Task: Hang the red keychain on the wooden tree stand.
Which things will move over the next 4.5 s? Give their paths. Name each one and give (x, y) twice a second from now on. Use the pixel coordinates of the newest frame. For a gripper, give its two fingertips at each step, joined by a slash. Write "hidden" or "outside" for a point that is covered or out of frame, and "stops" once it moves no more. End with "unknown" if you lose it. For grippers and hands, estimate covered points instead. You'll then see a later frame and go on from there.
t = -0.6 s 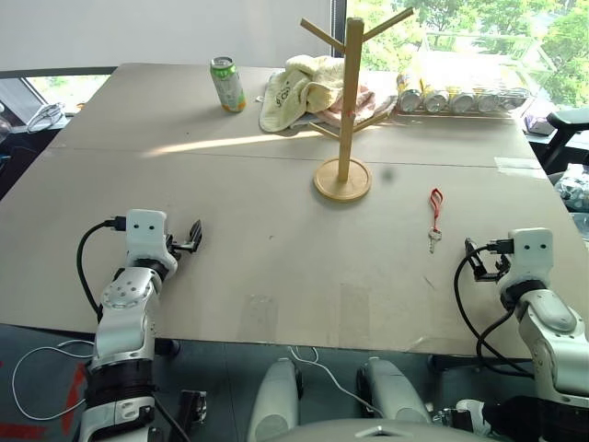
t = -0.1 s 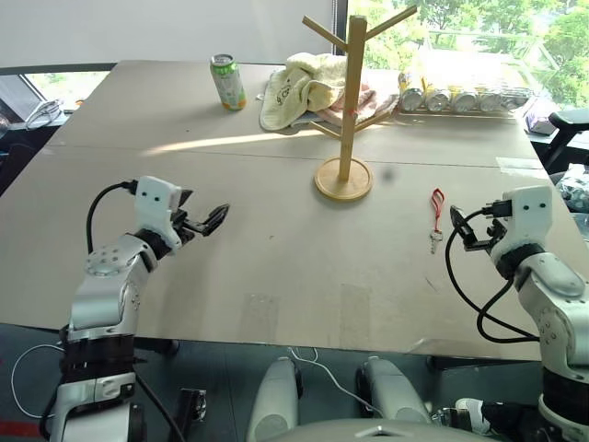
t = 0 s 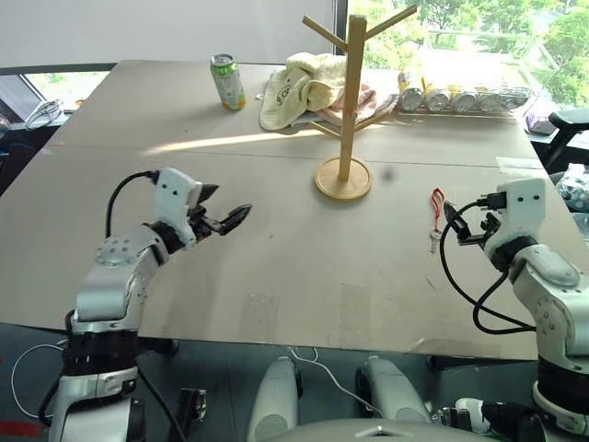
red keychain with key: (435, 220) (435, 220) (435, 220) (433, 219) (421, 209) (386, 170) (377, 143) (361, 137) (353, 140) (342, 140)
left gripper: (219, 186)/(251, 205) (280, 183)/(302, 215) (329, 181)/(343, 223) (329, 181)/(343, 223) (323, 177)/(339, 218) (292, 158)/(317, 191) (266, 128)/(297, 151) (269, 124)/(300, 148) (265, 121)/(298, 146) (263, 120)/(297, 146)
right gripper: (445, 202)/(493, 200) (429, 209)/(473, 208) (416, 215)/(456, 214) (421, 212)/(445, 211) (421, 206)/(426, 204) (392, 177)/(396, 173) (383, 144)/(386, 139) (368, 144)/(372, 140) (362, 159)/(379, 145) (353, 177)/(387, 148)

